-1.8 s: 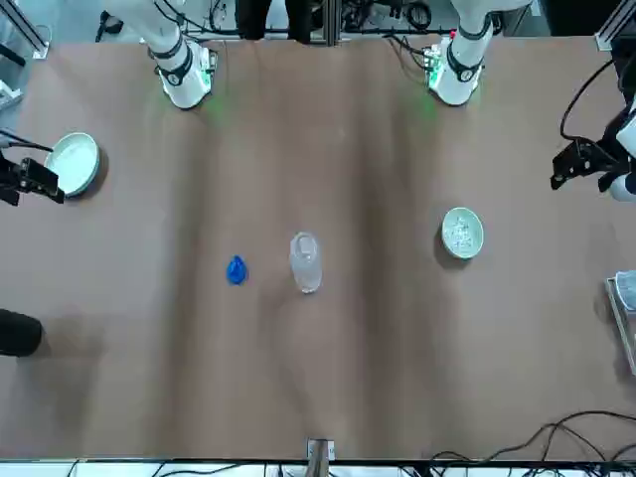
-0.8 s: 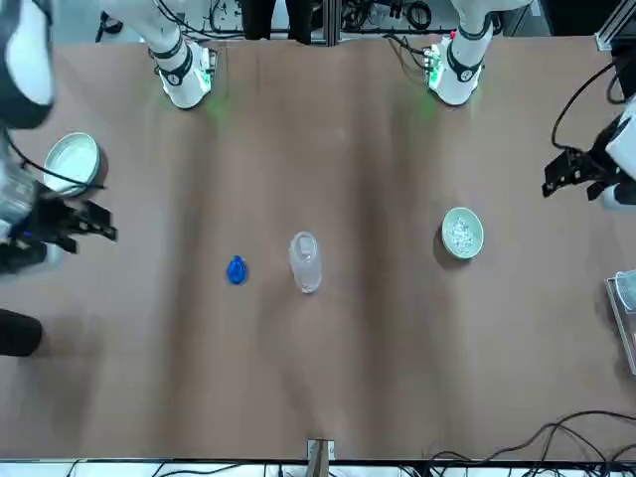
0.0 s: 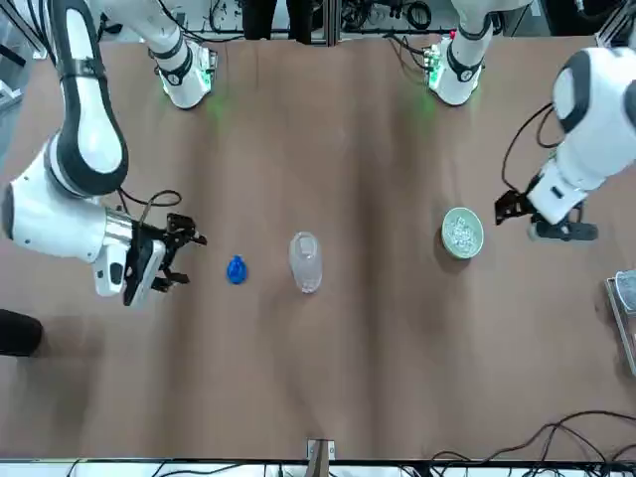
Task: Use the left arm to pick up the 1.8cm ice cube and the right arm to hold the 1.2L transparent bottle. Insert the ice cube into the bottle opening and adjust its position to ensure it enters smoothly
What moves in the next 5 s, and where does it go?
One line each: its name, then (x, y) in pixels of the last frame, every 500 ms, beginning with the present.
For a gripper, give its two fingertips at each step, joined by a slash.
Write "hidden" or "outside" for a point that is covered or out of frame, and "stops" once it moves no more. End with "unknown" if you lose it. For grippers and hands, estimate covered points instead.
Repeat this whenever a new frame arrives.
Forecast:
small clear ice cube: (458, 236) (458, 236) (458, 236) (458, 236) (458, 236) (458, 236) (459, 237) (462, 237) (468, 238) (462, 240) (436, 238)
left black gripper: (206, 242)/(189, 281) (244, 240)/(234, 285) (266, 241)/(259, 284) (284, 241)/(282, 283) (290, 241)/(288, 284) (295, 241)/(295, 284) stops
right black gripper: (498, 224)/(532, 225) (469, 225)/(494, 230) (459, 230)/(481, 234) (451, 234)/(470, 237) (452, 235)/(467, 237) (452, 235)/(465, 237) (455, 237)/(465, 239) (459, 238)/(467, 240) (465, 239)/(473, 240) (458, 241)/(467, 242) (431, 239)/(441, 240)

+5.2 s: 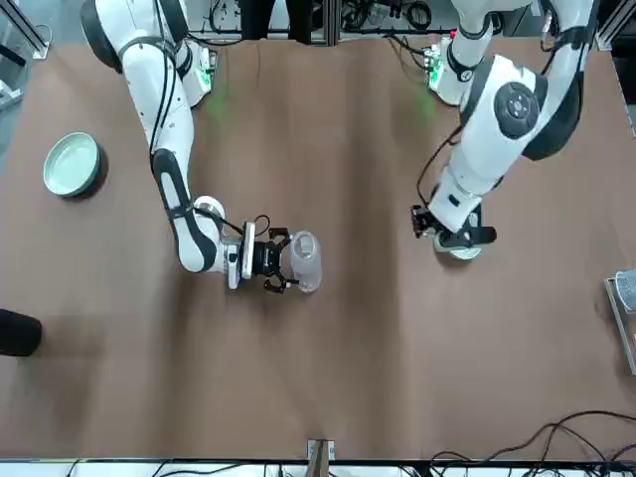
small clear ice cube: (422, 236) (360, 218) (304, 234) hidden hidden hidden hidden hidden hidden (304, 285) (304, 285)
left black gripper: (297, 241)/(299, 282) (297, 241)/(299, 282) (297, 241)/(299, 282) (297, 241)/(299, 282) (297, 241)/(299, 282) (297, 241)/(299, 282) (297, 241)/(299, 282) (297, 241)/(299, 282) (291, 247)/(291, 288) (282, 257)/(278, 297) (262, 264)/(258, 304)
right black gripper: (417, 236)/(427, 237) (355, 218)/(365, 220) (300, 232)/(309, 236) (293, 234)/(302, 237) (291, 235)/(300, 238) (290, 235)/(300, 238) (288, 236)/(303, 241) (285, 237)/(307, 243) (312, 235)/(339, 241) (358, 232)/(389, 237) (419, 209)/(456, 213)

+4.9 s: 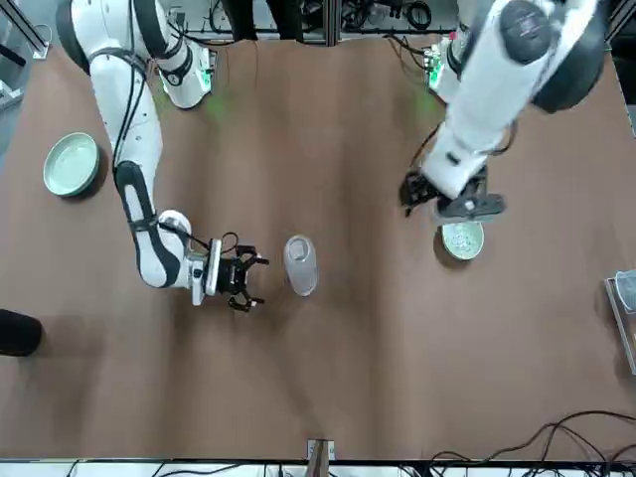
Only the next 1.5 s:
left black gripper: (269, 262)/(264, 302) (232, 269)/(234, 314) (194, 260)/(187, 306) (137, 250)/(112, 289)
right black gripper: (406, 216)/(442, 220) (469, 185)/(510, 188) (507, 168)/(553, 173) (518, 162)/(565, 167)

